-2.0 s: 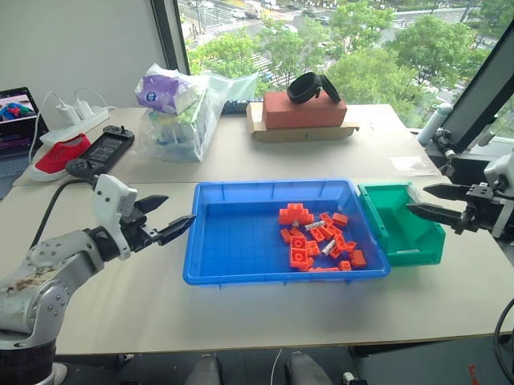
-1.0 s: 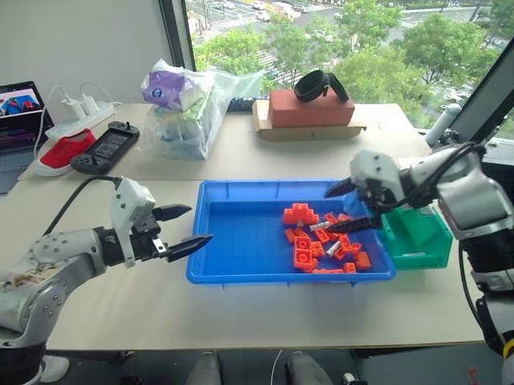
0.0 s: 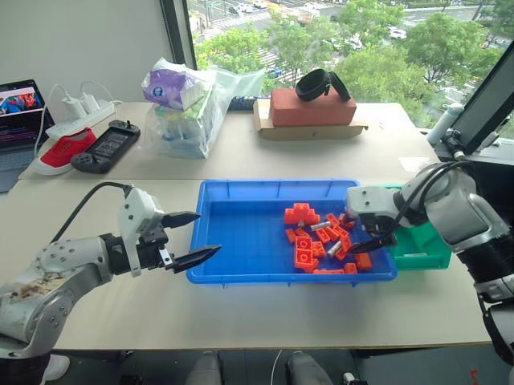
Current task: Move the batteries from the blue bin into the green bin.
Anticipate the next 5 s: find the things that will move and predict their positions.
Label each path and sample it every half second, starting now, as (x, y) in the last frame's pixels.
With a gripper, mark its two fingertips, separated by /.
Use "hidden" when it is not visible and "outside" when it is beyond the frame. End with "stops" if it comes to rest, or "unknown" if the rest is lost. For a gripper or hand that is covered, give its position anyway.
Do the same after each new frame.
silver battery: (335, 248) (335, 248) (334, 247) (334, 247) (333, 246) (333, 246) (345, 239) (380, 218) (414, 197) hidden hidden
left gripper: (201, 216)/(222, 246) (201, 216)/(222, 246) (201, 214)/(222, 245) (200, 214)/(221, 245) (199, 214)/(220, 245) (196, 218)/(218, 248) (196, 217)/(219, 247) (203, 213)/(225, 242) (210, 209)/(232, 237) (211, 213)/(233, 241) (214, 218)/(234, 248)
right gripper: (343, 222)/(347, 251) (345, 234)/(346, 256) (343, 222)/(345, 247) (340, 208)/(344, 235) (332, 215)/(337, 245) (329, 232)/(330, 253) (340, 233)/(339, 247) (376, 214)/(374, 224) (411, 195)/(409, 201) (398, 204)/(394, 222) (337, 180)/(337, 204)

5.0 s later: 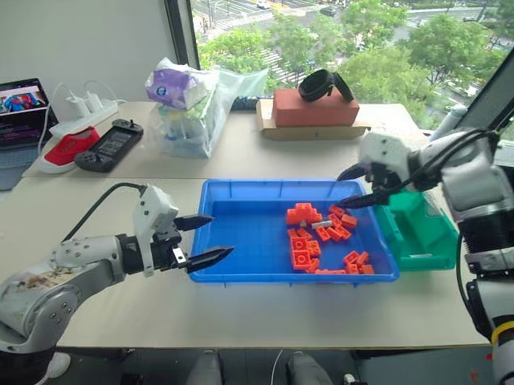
silver battery: (322, 225) (320, 224) (319, 224) (319, 225) (364, 173) (405, 193) (401, 215) (402, 220) hidden hidden (403, 222)
stepped orange block assembly: (304, 214) (301, 214) (301, 214) (300, 213) (303, 213) (298, 212) (298, 212) (300, 212) (300, 213) (300, 212) (257, 220)
left gripper: (214, 218)/(234, 248) (210, 231)/(231, 261) (210, 233)/(230, 261) (208, 230)/(229, 260) (212, 227)/(234, 257) (220, 217)/(240, 246) (217, 213)/(237, 243) (212, 209)/(234, 237) (207, 210)/(230, 236) stops
right gripper: (337, 180)/(337, 204) (328, 208)/(327, 232) (324, 212)/(322, 229) (321, 221)/(320, 229) (369, 172)/(366, 179) (401, 178)/(396, 189) (372, 166)/(365, 189) (314, 192)/(312, 218) (296, 197)/(296, 220) (293, 202)/(290, 213) (254, 209)/(250, 225)

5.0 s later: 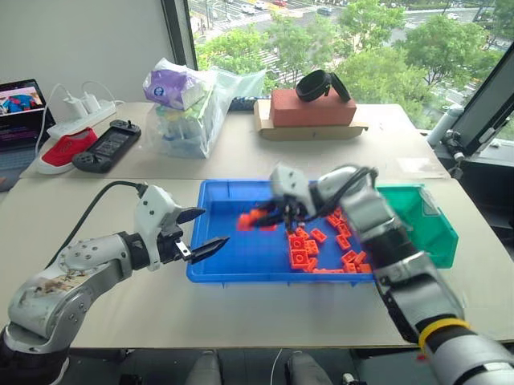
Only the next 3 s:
silver battery: (301, 219) (300, 217) (300, 217) (300, 217) (302, 214) (346, 170) (394, 194)
stepped orange block assembly: (257, 220) (253, 241) stops
left gripper: (206, 210)/(230, 237) (203, 211)/(227, 237) (204, 211)/(228, 237) (205, 210)/(229, 237) (208, 211)/(232, 238) (211, 209)/(234, 237) (216, 197)/(240, 224)
right gripper: (254, 209)/(250, 225) (263, 197)/(262, 229) (279, 201)/(274, 227) (295, 206)/(287, 226) (305, 209)/(301, 219) (350, 169)/(347, 176) (400, 193)/(395, 200)

